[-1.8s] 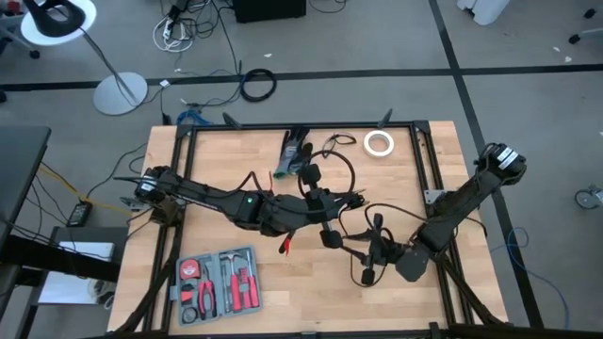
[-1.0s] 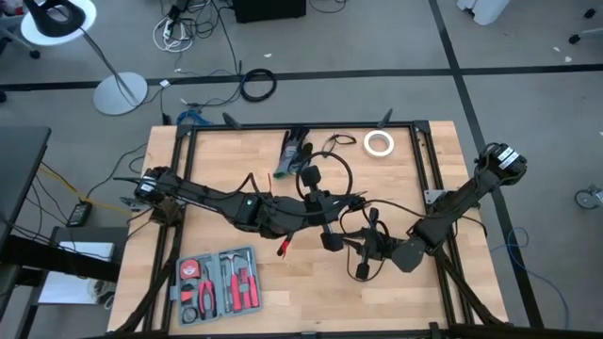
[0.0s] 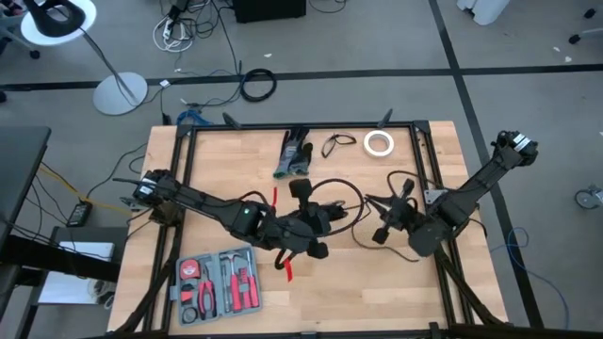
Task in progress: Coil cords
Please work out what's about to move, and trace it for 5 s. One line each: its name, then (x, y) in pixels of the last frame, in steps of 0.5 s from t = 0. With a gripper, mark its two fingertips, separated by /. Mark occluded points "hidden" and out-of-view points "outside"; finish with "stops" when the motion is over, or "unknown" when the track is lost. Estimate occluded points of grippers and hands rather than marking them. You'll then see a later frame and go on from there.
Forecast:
black cord: (360, 223) (351, 216) (346, 212) (355, 209) (361, 208) (357, 213) (347, 218) (339, 221) (338, 225) stops
robot's left gripper: (336, 206)/(336, 206) (330, 193)/(330, 193) (343, 187)/(343, 187) (357, 190)/(357, 190) (360, 195)/(360, 195) (352, 207)/(352, 207) (336, 215)/(336, 215) (326, 217)/(326, 217) (328, 220)/(328, 220) (329, 224)/(329, 224) (333, 222)/(333, 222)
robot's right gripper: (366, 196)/(366, 196) (356, 205)/(356, 205) (339, 218)/(339, 218) (340, 211)/(340, 210) (349, 206)/(349, 206) (361, 201)/(362, 200) (356, 212)/(360, 207) (350, 231)/(354, 225) (340, 249)/(341, 242) (336, 235)/(337, 229) (332, 232)/(334, 226)

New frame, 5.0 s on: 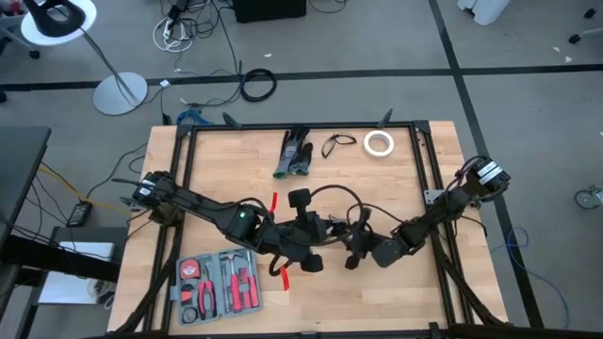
black cord: (337, 227) (338, 226) (341, 226) (343, 225) (341, 222) (336, 216) (341, 216) (348, 219) (343, 222) (344, 226) (340, 229)
robot's left gripper: (333, 222)/(333, 222) (333, 222)/(333, 222) (331, 223)/(331, 223) (327, 228)/(327, 228) (320, 219)/(320, 219) (323, 202)/(323, 202) (337, 199)/(337, 199) (349, 208)/(349, 208) (347, 217)/(347, 217) (329, 222)/(329, 222) (323, 222)/(323, 222)
robot's right gripper: (332, 232)/(334, 226) (329, 231)/(331, 226) (337, 223)/(337, 223) (355, 209)/(355, 209) (361, 207)/(361, 207) (355, 222)/(355, 222) (334, 235)/(334, 235) (339, 223)/(339, 223) (353, 224)/(353, 224) (357, 216)/(357, 215) (350, 220)/(352, 216)

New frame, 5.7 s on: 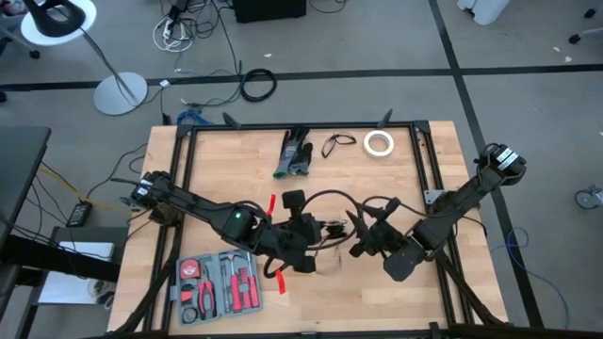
black cord: (334, 234) (331, 240) (329, 241) (331, 237) (333, 234) (338, 230) (338, 228) (337, 224) (335, 217) (334, 213) (333, 212)
robot's left gripper: (325, 223)/(325, 223) (319, 224)/(319, 224) (325, 221)/(325, 221) (324, 218)/(324, 218) (327, 217)/(327, 217) (329, 218)/(329, 218) (327, 225)/(327, 225) (316, 224)/(316, 224) (309, 211)/(309, 211) (309, 212)/(309, 212) (314, 210)/(314, 210)
robot's right gripper: (347, 210)/(353, 202) (351, 237)/(354, 229) (337, 277)/(337, 269) (328, 282)/(328, 272) (323, 277)/(323, 270) (329, 257)/(329, 257) (349, 221)/(349, 221) (370, 204)/(370, 204) (372, 209)/(372, 208) (369, 210)/(369, 209) (363, 212)/(363, 212)

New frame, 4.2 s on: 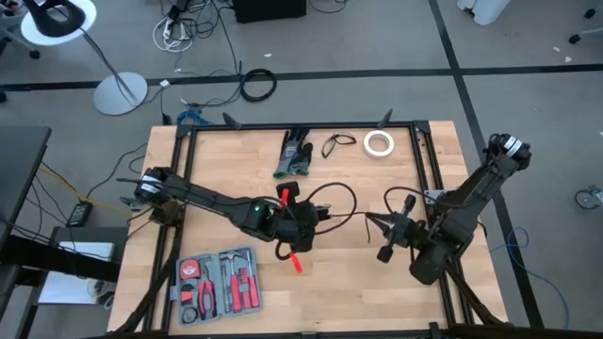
black cord: (334, 214) (333, 213) (333, 212) (333, 211) (333, 205) (337, 201) (343, 203) (348, 207) (354, 211) (346, 212) (341, 213)
robot's left gripper: (310, 210)/(310, 210) (308, 211)/(308, 211) (316, 208)/(316, 208) (318, 205)/(318, 205) (320, 199)/(320, 199) (327, 192)/(327, 192) (340, 194)/(340, 194) (350, 198)/(350, 198) (351, 210)/(351, 210) (335, 212)/(335, 212) (328, 212)/(328, 212)
robot's right gripper: (367, 213)/(367, 213) (370, 207)/(370, 207) (358, 213)/(358, 213) (348, 210)/(348, 210) (341, 215)/(341, 215) (345, 218)/(345, 218) (340, 222)/(340, 222) (350, 217)/(350, 217) (360, 215)/(360, 215) (365, 211)/(365, 211) (359, 212)/(361, 209)

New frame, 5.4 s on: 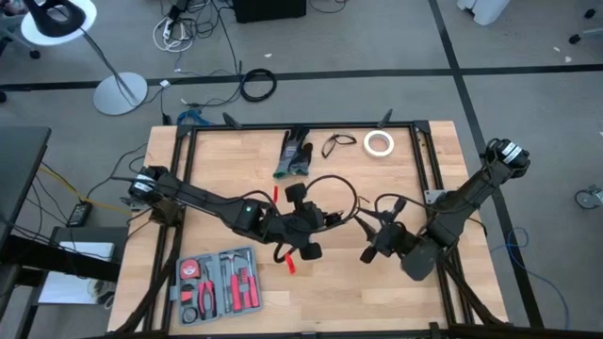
black cord: (338, 217) (335, 235) (344, 244) (344, 248) (345, 252) (350, 249) (356, 243) (361, 233) (366, 225) stops
robot's left gripper: (327, 215)/(327, 215) (321, 232)/(321, 232) (330, 239)/(330, 239) (332, 246)/(332, 246) (333, 243)/(333, 243) (348, 246)/(348, 246) (356, 230)/(356, 230) (362, 220)/(362, 220) (364, 216)/(364, 216) (365, 212)/(365, 212) (365, 210)/(365, 210)
robot's right gripper: (354, 214)/(357, 208) (360, 235)/(362, 229) (351, 262)/(352, 256) (346, 267)/(347, 261) (359, 255)/(360, 251) (351, 266)/(350, 261) (346, 270)/(345, 264) (340, 268)/(338, 260) (336, 264)/(335, 256) (333, 259)/(332, 252) (333, 254)/(333, 253)

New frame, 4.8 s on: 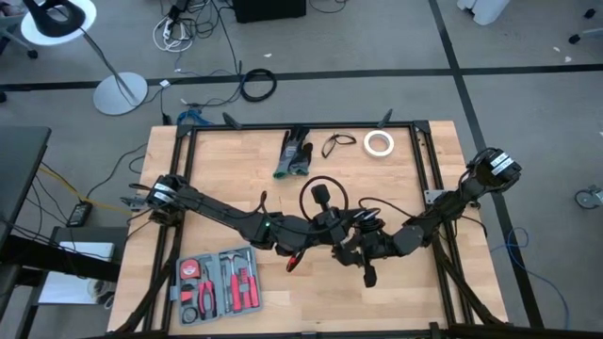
black cord: (368, 220) (367, 228) (356, 227) (347, 226) (345, 221) (344, 216) (344, 213) (345, 209) (348, 205) stops
robot's left gripper: (365, 210)/(365, 210) (363, 220)/(363, 220) (349, 232)/(349, 232) (335, 220)/(335, 220) (326, 211)/(326, 211) (329, 205)/(329, 205) (332, 205)/(332, 205) (339, 198)/(339, 198) (340, 198)/(340, 198) (343, 197)/(343, 197) (346, 198)/(346, 198)
robot's right gripper: (333, 256)/(332, 252) (342, 241)/(343, 241) (367, 218)/(367, 218) (375, 221)/(375, 220) (380, 225)/(380, 224) (372, 230)/(372, 230) (348, 238)/(348, 238) (338, 235)/(338, 235) (342, 223)/(342, 223) (345, 227)/(345, 226) (337, 219)/(337, 219)

